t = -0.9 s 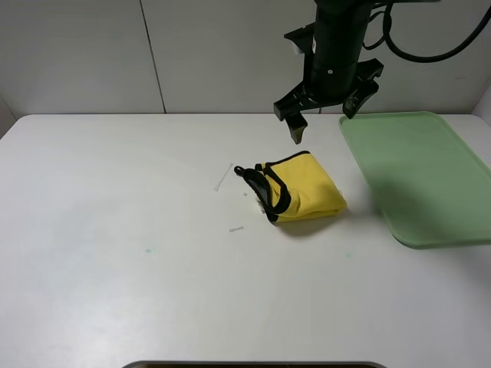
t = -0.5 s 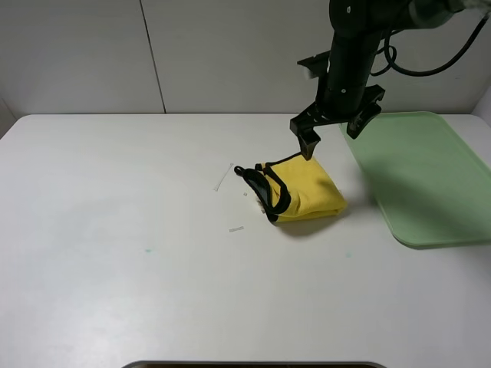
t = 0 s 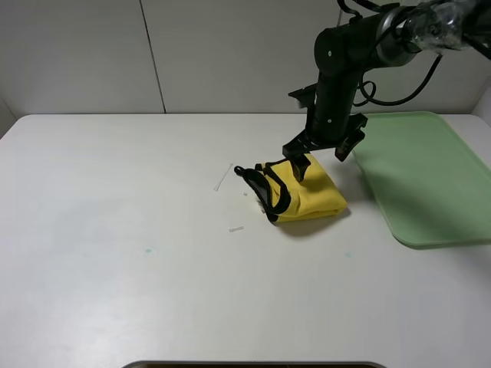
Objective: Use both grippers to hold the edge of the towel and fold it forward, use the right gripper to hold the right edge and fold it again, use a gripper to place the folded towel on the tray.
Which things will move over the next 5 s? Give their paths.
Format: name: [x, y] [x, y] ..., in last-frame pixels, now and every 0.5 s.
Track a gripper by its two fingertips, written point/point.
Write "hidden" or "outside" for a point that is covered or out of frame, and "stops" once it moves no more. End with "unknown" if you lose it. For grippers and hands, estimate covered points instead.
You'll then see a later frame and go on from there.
yellow towel with black trim: [295, 189] [295, 191] [297, 192] [299, 192] [307, 186] [322, 174] [351, 161] [385, 155] [402, 151] [415, 150] [414, 155]
right gripper: [300, 181]/[341, 160] [297, 188]/[336, 169] [300, 189]/[324, 175] [306, 186]/[315, 179] [315, 175]/[320, 169] [330, 160]/[335, 154] [361, 147]/[365, 141] [397, 144]/[400, 138] [416, 141]/[420, 135] [425, 139]/[439, 134] [410, 141]/[457, 137]

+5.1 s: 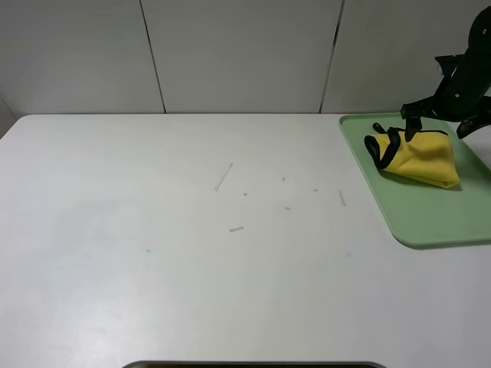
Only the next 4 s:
right gripper: [407, 141]/[460, 138] [412, 127]/[470, 130] [427, 110]/[489, 118] [453, 50]/[489, 56] outside outside outside outside outside

